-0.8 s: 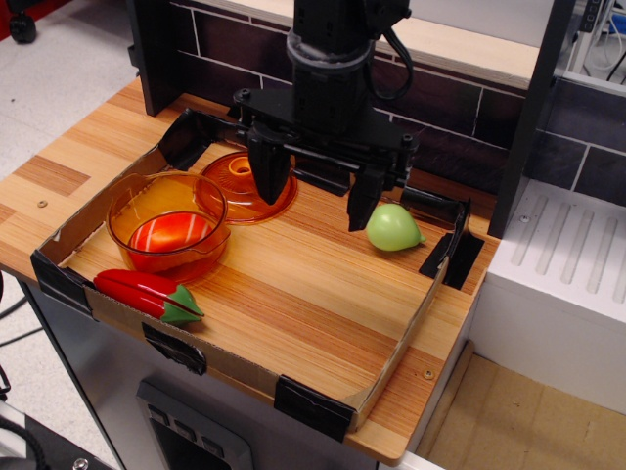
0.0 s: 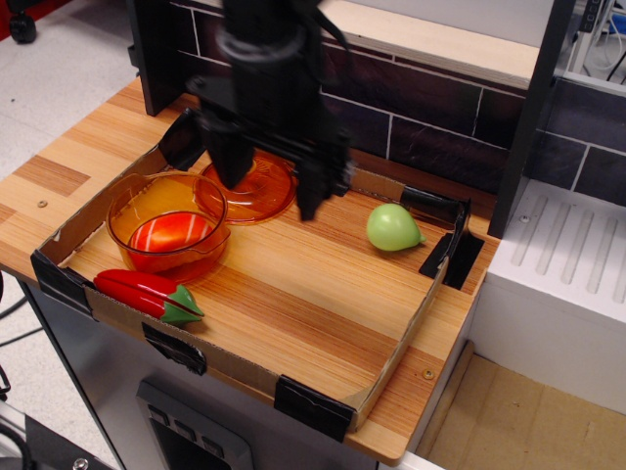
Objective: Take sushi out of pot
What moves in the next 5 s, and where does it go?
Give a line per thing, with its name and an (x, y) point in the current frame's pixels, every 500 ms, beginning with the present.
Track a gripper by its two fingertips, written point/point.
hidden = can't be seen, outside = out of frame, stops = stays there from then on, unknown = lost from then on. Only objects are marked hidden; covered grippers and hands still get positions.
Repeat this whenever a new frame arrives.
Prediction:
salmon sushi: (170, 241) (170, 241) (170, 241) (170, 241) (171, 241) (163, 232) (155, 213) (174, 158) (231, 132) (288, 176) (297, 201)
black robot gripper: (230, 188)/(307, 219) (196, 183)/(255, 220) (162, 178)/(202, 220) (152, 191)/(182, 235) (154, 206)/(185, 247) (157, 216)/(181, 247) (157, 202)/(178, 229) (175, 147)/(204, 170) (225, 122)/(266, 140) (276, 168)/(319, 184) (282, 191)/(326, 208)

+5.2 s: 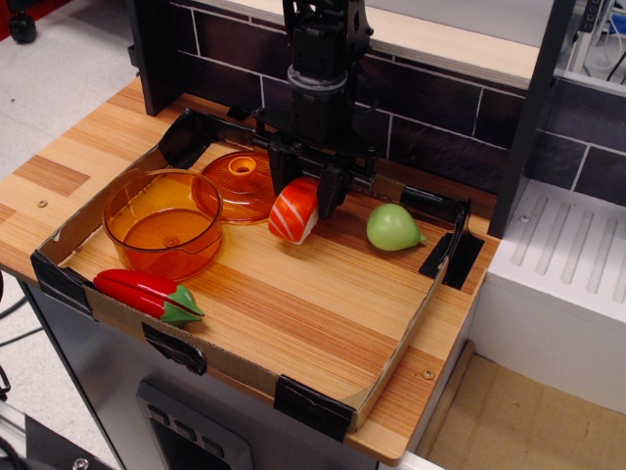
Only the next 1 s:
black robot gripper: (283, 198)/(326, 216) (269, 188)/(331, 210) (244, 127)/(310, 144)

